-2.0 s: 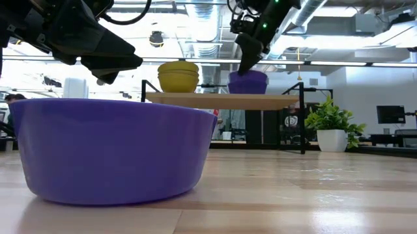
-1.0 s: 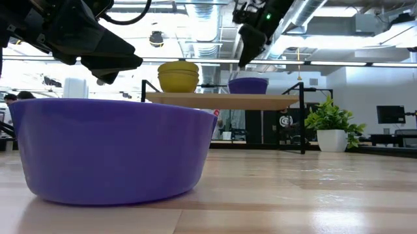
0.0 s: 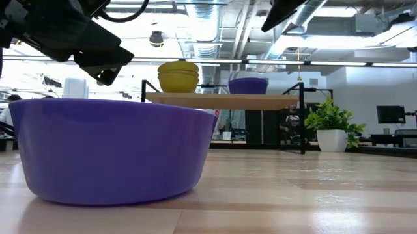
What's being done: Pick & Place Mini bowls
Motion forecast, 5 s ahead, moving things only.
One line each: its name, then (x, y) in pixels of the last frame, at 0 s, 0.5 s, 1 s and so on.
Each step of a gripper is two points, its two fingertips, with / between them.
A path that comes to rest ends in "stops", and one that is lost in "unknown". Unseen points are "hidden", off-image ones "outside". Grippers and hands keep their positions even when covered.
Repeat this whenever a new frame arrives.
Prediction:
purple bowl: (112, 151) (112, 151) (112, 151) (112, 151) (112, 151) (112, 151) (112, 148) (111, 135) (100, 131) (83, 135) (125, 135)
robot's left gripper: (134, 54)/(121, 41) (138, 82)/(125, 71) (150, 84)/(139, 73) (139, 95)/(125, 84) (137, 107)/(123, 99) (143, 119)/(132, 112) (141, 122)/(130, 115) (140, 127)/(129, 120) (139, 128)/(129, 123) (138, 126)/(137, 125) (165, 107)/(165, 107)
robot's right gripper: (266, 28)/(264, 31) (277, 39)/(272, 44) (282, 40)/(275, 48) (281, 76)/(276, 82) (264, 110)/(261, 113) (263, 106)/(260, 109) (263, 106)/(260, 109) (263, 106)/(260, 109) (263, 106)/(260, 109) (263, 106)/(260, 109) (259, 96)/(256, 100)

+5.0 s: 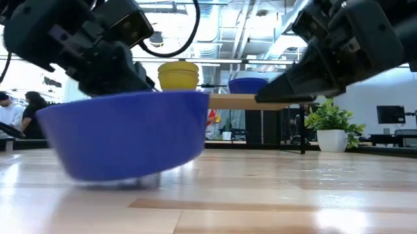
purple bowl: (125, 135) (184, 109) (201, 105) (197, 98) (198, 91) (203, 86) (207, 81) (211, 73) (225, 76) (254, 85) (264, 65)
robot's left gripper: (165, 107)/(165, 107) (195, 96)/(195, 96) (202, 100)/(202, 100) (201, 96)/(201, 96) (204, 88)/(204, 87) (204, 87)/(204, 87) (208, 85)/(208, 84) (210, 80)/(210, 79) (212, 79)/(213, 74) (202, 91)/(201, 86) (157, 69)/(152, 59)
robot's right gripper: (259, 96)/(256, 100) (232, 39)/(229, 48) (256, 19)/(243, 26) (274, 38)/(256, 40) (265, 60)/(253, 59) (261, 60)/(249, 57) (264, 61)/(250, 56) (257, 62)/(251, 60) (266, 59)/(266, 59) (294, 73)/(294, 73) (304, 61)/(304, 61)

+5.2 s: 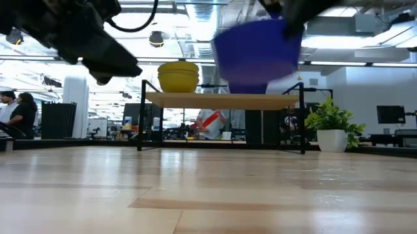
purple bowl: (257, 52) (252, 40) (246, 46) (242, 68) (246, 70) (249, 73) (248, 75) (248, 75) (248, 84) stops
robot's left gripper: (142, 70)/(137, 61) (173, 61)/(171, 54) (183, 79)/(183, 72) (183, 71)/(182, 61) (180, 68)/(178, 57) (180, 66)/(179, 55) (181, 65)/(179, 54) (180, 64)/(178, 53) (180, 63)/(178, 51) (180, 62)/(177, 51) (148, 14)/outside
robot's right gripper: (287, 40)/(287, 40) outside (239, 44)/(239, 44) (231, 61)/(231, 61) (239, 66)/(239, 66) (241, 68)/(241, 68) (239, 67)/(242, 68) (241, 64)/(243, 64) (246, 66)/(246, 66) (254, 59)/(254, 59) (246, 50)/(246, 50)

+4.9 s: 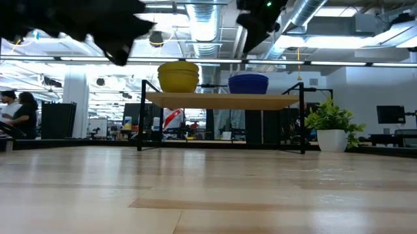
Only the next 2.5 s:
robot's left gripper: (161, 25)/(153, 10) outside (134, 17)/(127, 5) (144, 32)/(136, 19) (119, 36)/(111, 25) (107, 28)/(97, 17)
robot's right gripper: (245, 53)/(245, 53) (262, 36)/(262, 36) (303, 20)/(303, 20) (310, 48)/(310, 48) (313, 60)/(313, 60) (334, 68)/(334, 68)

